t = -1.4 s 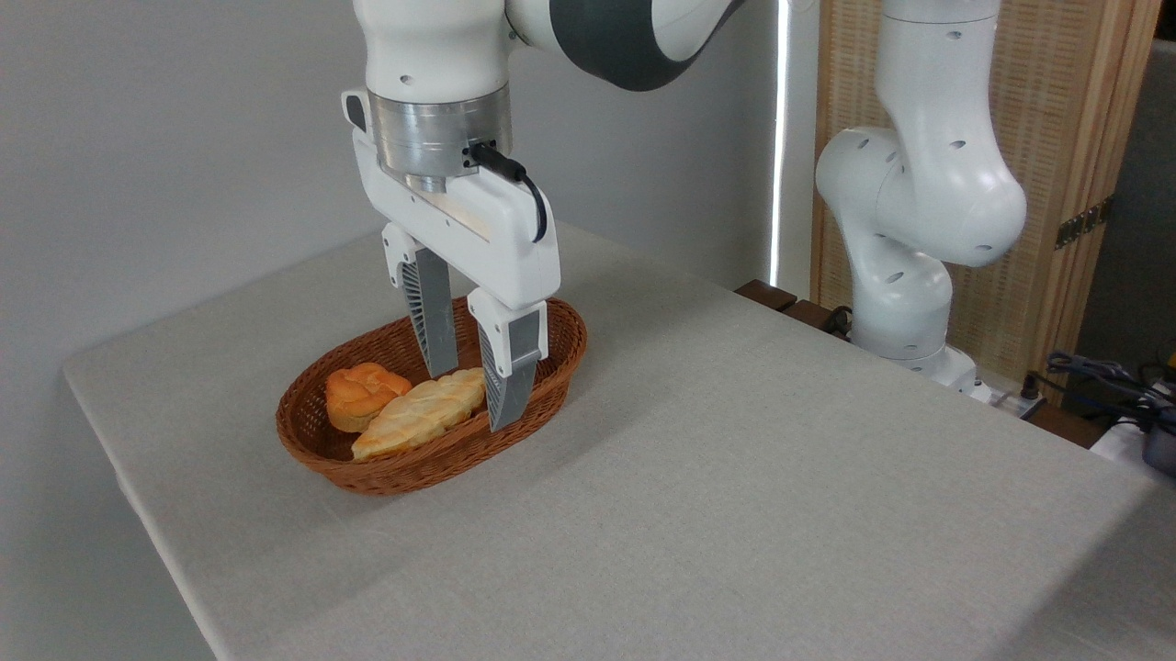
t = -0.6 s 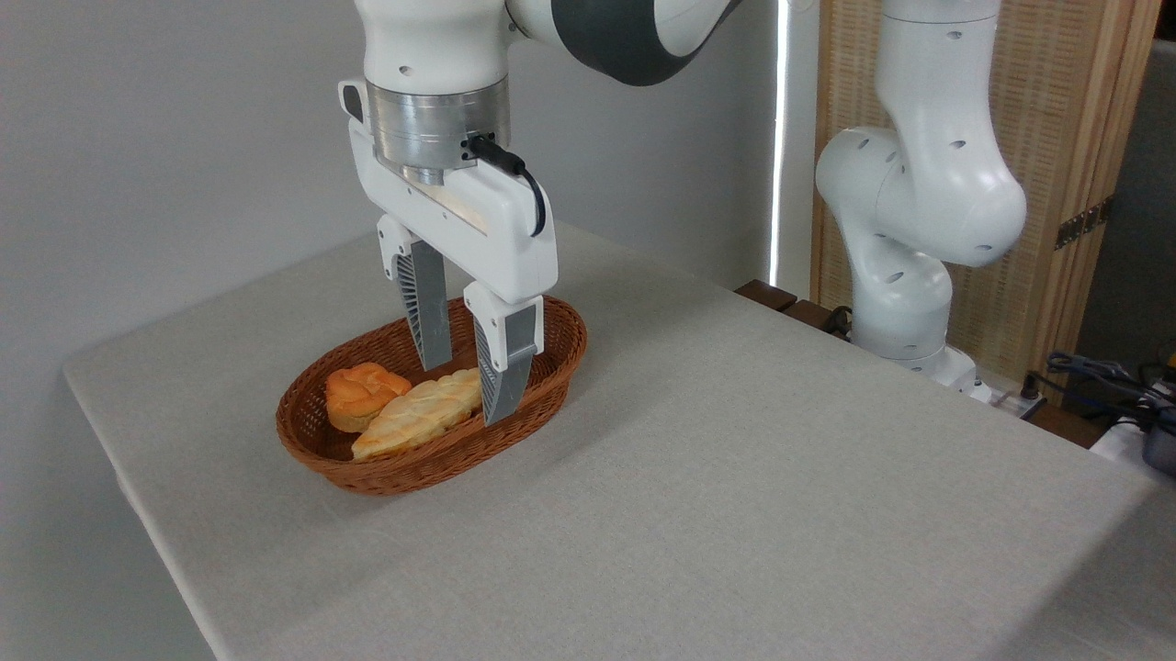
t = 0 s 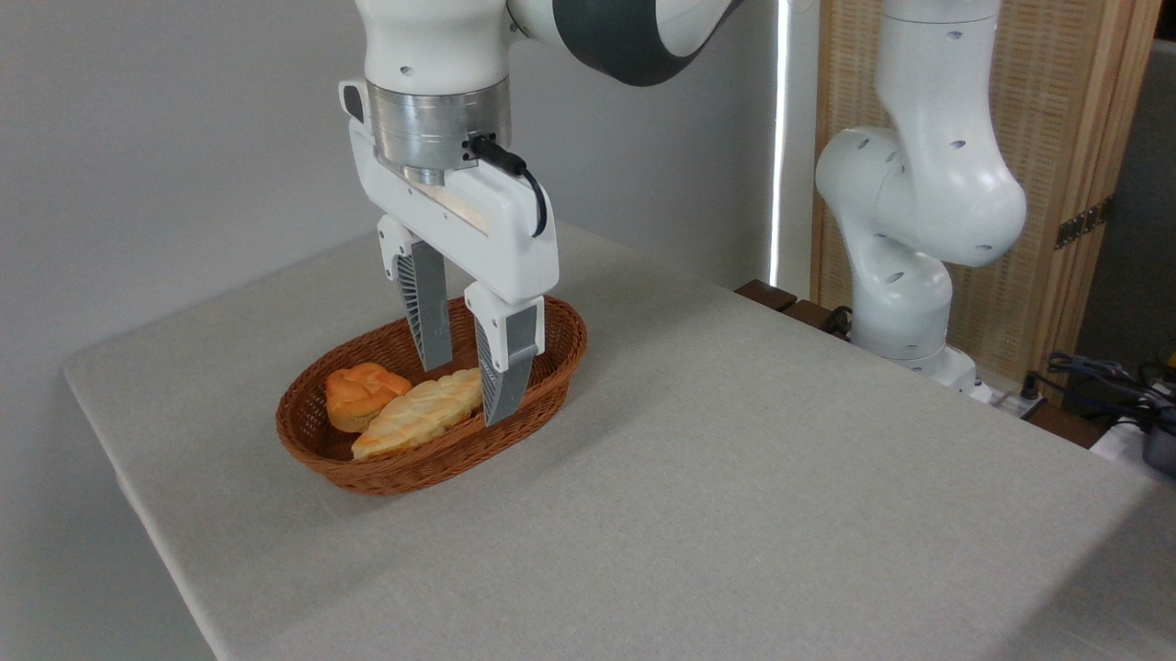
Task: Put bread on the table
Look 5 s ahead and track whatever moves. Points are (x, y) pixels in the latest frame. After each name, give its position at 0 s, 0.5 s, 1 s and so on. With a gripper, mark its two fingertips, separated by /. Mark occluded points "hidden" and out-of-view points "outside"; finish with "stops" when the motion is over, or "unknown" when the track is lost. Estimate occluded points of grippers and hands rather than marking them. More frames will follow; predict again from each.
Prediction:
robot gripper: (498, 420)/(437, 367) (503, 418)/(443, 365) (508, 415)/(448, 362) (509, 409)/(451, 357) (485, 393)/(437, 343) (438, 382)/(397, 331) (424, 386)/(385, 333) stops

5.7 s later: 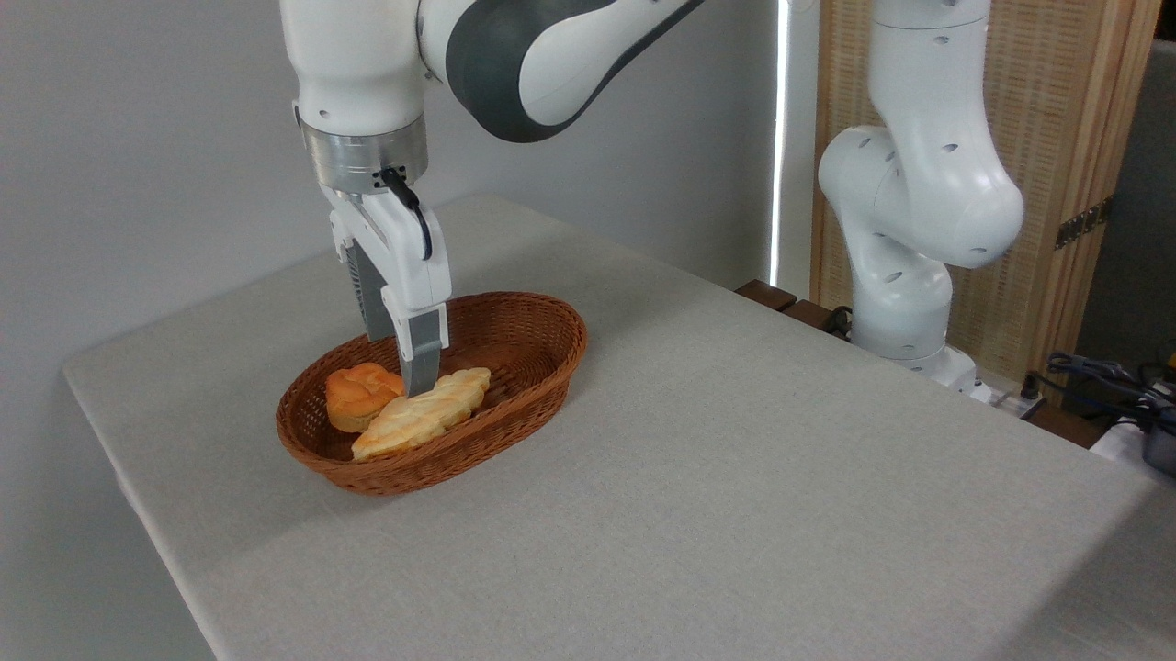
robot gripper: (419, 393)/(380, 340) (415, 389)/(375, 334) (415, 391)/(375, 336) (410, 381)/(373, 327) (402, 377)/(374, 324) (388, 388)/(370, 334) (371, 403)/(358, 350) (366, 413)/(355, 361) (369, 420)/(358, 368) (370, 422)/(361, 376) (362, 405)/(356, 377)

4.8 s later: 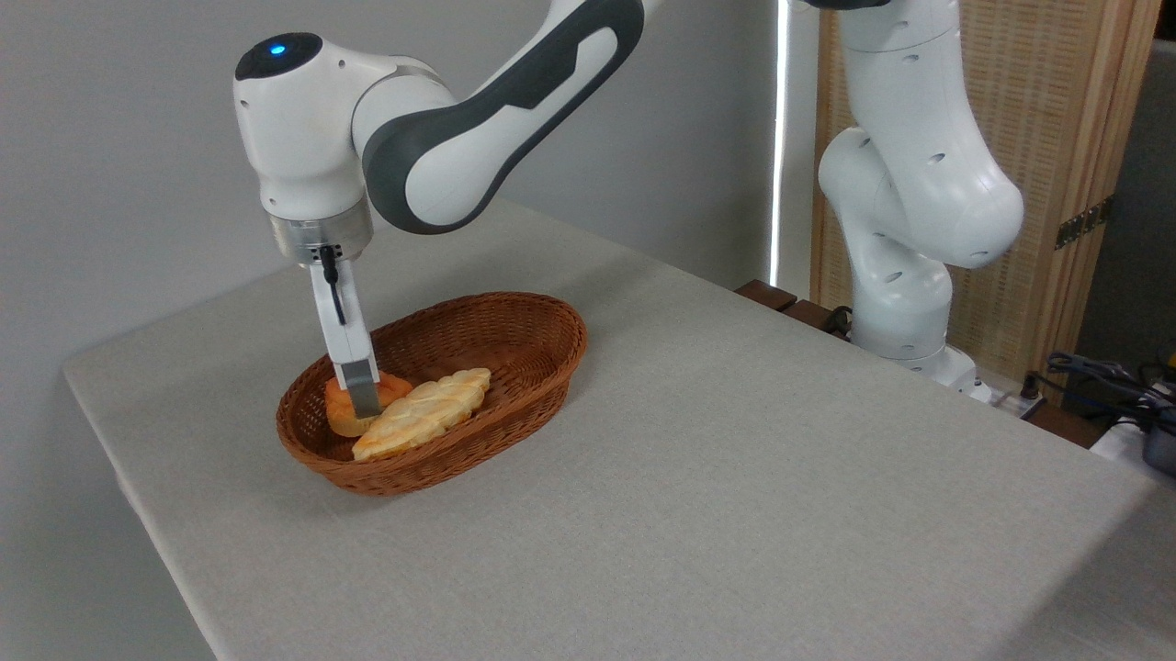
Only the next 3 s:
round orange bread bun: (366, 402) (351, 382) (393, 354) (503, 444) (527, 466) (548, 520) (548, 520)
robot gripper: (367, 415)/(362, 386) (353, 389)/(347, 364) (404, 360)/(382, 336) (524, 452)/(485, 419) (546, 476)/(509, 444) (549, 492)/(493, 442) (458, 415)/(408, 365)

